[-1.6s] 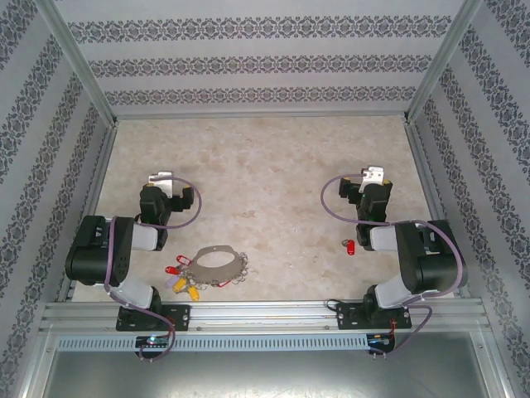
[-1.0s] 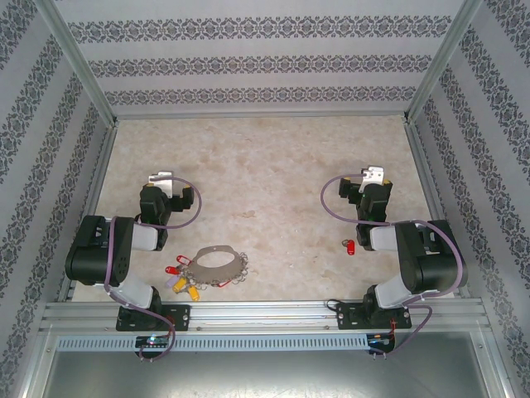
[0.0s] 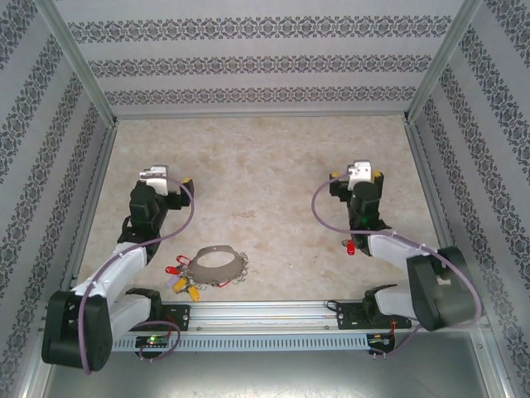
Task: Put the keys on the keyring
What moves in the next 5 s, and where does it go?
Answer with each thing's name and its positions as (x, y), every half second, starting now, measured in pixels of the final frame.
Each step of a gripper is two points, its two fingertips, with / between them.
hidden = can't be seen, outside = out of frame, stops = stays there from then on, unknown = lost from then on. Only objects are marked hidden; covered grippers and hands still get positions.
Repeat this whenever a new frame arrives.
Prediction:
large metal keyring with tagged keys: (212, 269) (212, 269) (212, 269) (212, 269) (212, 269) (213, 267) (233, 247) (245, 234) stops
robot's left gripper: (156, 177)/(186, 179) (180, 199)/(204, 193) (178, 218)/(202, 210) (171, 220)/(194, 210) (168, 221)/(192, 209) (166, 220)/(190, 208) (169, 221)/(193, 210) (179, 223)/(203, 214) (198, 224)/(212, 222) (204, 230)/(213, 229) (204, 228)/(212, 227)
robot's right gripper: (339, 173)/(370, 172) (287, 205)/(314, 195) (246, 251)/(268, 231) (232, 252)/(253, 231) (229, 253)/(248, 230) (233, 251)/(251, 228) (250, 229)/(270, 210) (261, 213)/(283, 195) (255, 254)/(271, 243) (239, 247)/(248, 241) (235, 250)/(244, 244)

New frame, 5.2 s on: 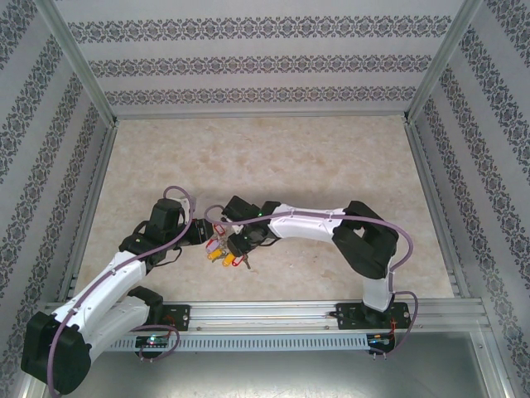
robot's left gripper: (204, 228)/(212, 227) (204, 228)/(212, 227) (204, 229)/(211, 228) (203, 228)/(211, 227) (203, 228)/(210, 227) (211, 232)/(218, 232) (214, 233)/(221, 232) stops
robot's right gripper: (235, 249)/(244, 244) (236, 249)/(243, 243) (233, 249)/(242, 243) (236, 246)/(241, 242) (245, 244)/(249, 241) (252, 242)/(258, 238) (248, 241)/(253, 237) (247, 240)/(255, 235) stops

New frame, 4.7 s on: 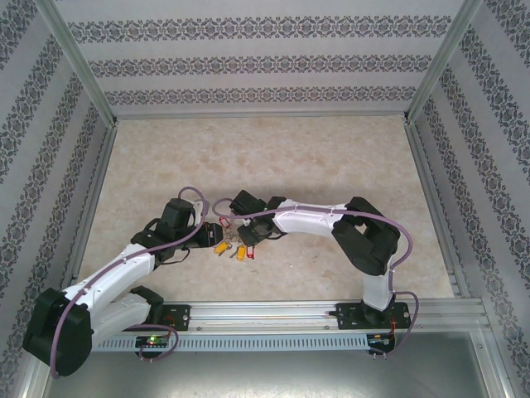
robot's left gripper: (216, 233)/(223, 233) (216, 232)/(224, 232) (222, 231)/(229, 231) (224, 231)/(231, 231) (228, 230)/(234, 230) (233, 226)/(238, 226) (237, 227)/(243, 227) (238, 227)/(243, 227) (237, 228)/(242, 228) (237, 229)/(242, 229) (236, 225)/(241, 225)
robot's right gripper: (247, 238)/(254, 233) (254, 234)/(260, 231) (255, 234)/(260, 231) (254, 236)/(261, 232) (254, 235)/(260, 232) (254, 232)/(259, 229) (255, 234)/(260, 231) (252, 235)/(259, 232) (252, 236)/(257, 234) (253, 236)/(256, 235) (258, 235)/(258, 235)

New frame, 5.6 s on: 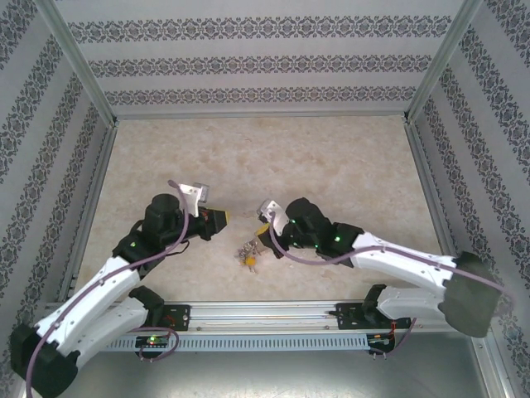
large metal keyring with tagged keys: (258, 240) (252, 246) (256, 242) (259, 236) (261, 240) (262, 247) (260, 245) (258, 247) (259, 253) (261, 261) (262, 261)
robot's left gripper: (227, 213)/(230, 214) (231, 218)/(233, 224) (248, 233)/(249, 242) (253, 236)/(254, 243) (253, 238)/(254, 243) (254, 237)/(255, 242) (258, 236)/(258, 239) (259, 239)/(259, 239) (257, 241)/(257, 241) (256, 247)/(256, 248) (257, 254)/(257, 254)
robot's right gripper: (258, 234)/(258, 233) (255, 234)/(255, 233) (255, 230)/(256, 229) (256, 230)/(256, 229) (258, 232)/(258, 232) (261, 235)/(261, 235) (261, 236)/(261, 235) (262, 235)/(262, 235) (272, 241)/(276, 229) (270, 256)/(272, 243) (262, 256)/(263, 247)

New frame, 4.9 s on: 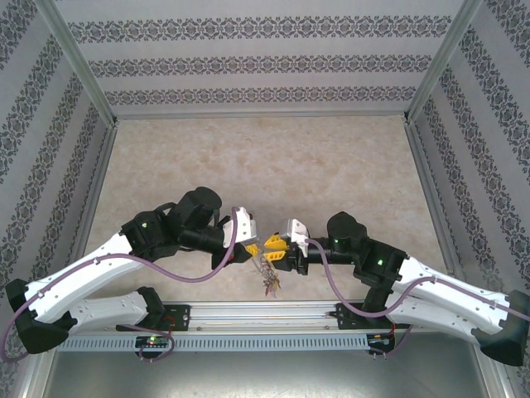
large metal keyring with tagged keys: (263, 261) (261, 259) (267, 260) (262, 256) (261, 258) (260, 255) (258, 245) (255, 240) (253, 236) stops
robot's left gripper: (257, 253)/(257, 253) (257, 255)/(257, 255) (257, 252)/(258, 260) (263, 248)/(263, 256) (263, 251)/(263, 252) (262, 245)/(262, 246) (258, 245)/(258, 246) (253, 235)/(253, 235) (253, 229)/(253, 229) stops
robot's right gripper: (264, 256)/(265, 247) (260, 255)/(260, 254) (266, 253)/(266, 252) (265, 251)/(265, 250) (263, 251)/(263, 250) (270, 264)/(274, 231) (312, 221)/(341, 212) (335, 219)/(362, 226) (330, 224)/(353, 238) (330, 226)/(352, 241) (323, 230)/(344, 243)

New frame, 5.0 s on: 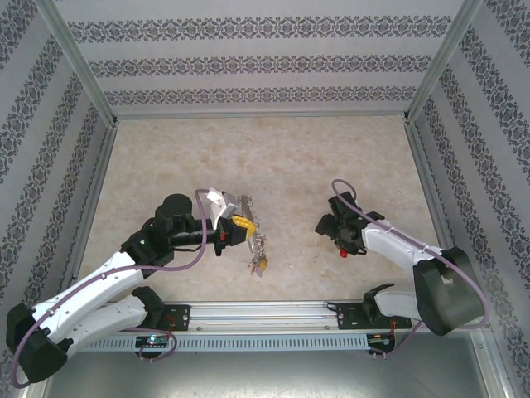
key with red tag: (342, 250) (320, 249) hidden hidden (310, 245) (310, 244) (310, 243) (309, 241) hidden (288, 232) (272, 254)
robot's left gripper: (255, 227)/(255, 227) (254, 227)/(254, 227) (253, 226)/(253, 226) (252, 226)/(252, 226) (252, 226)/(252, 226) (253, 226)/(253, 226) (253, 226)/(253, 226) (253, 226)/(253, 226) (253, 226)/(253, 226) (249, 225)/(249, 225) (240, 224)/(240, 224)
robot's right gripper: (323, 230)/(345, 243) (294, 229)/(316, 241) (287, 236)/(305, 239) (300, 246)/(313, 248) (301, 242)/(310, 244) (305, 241)/(311, 241) (304, 240)/(311, 240) (302, 237)/(306, 237) (305, 236)/(306, 236) (297, 230)/(297, 230) (274, 250)/(274, 249)

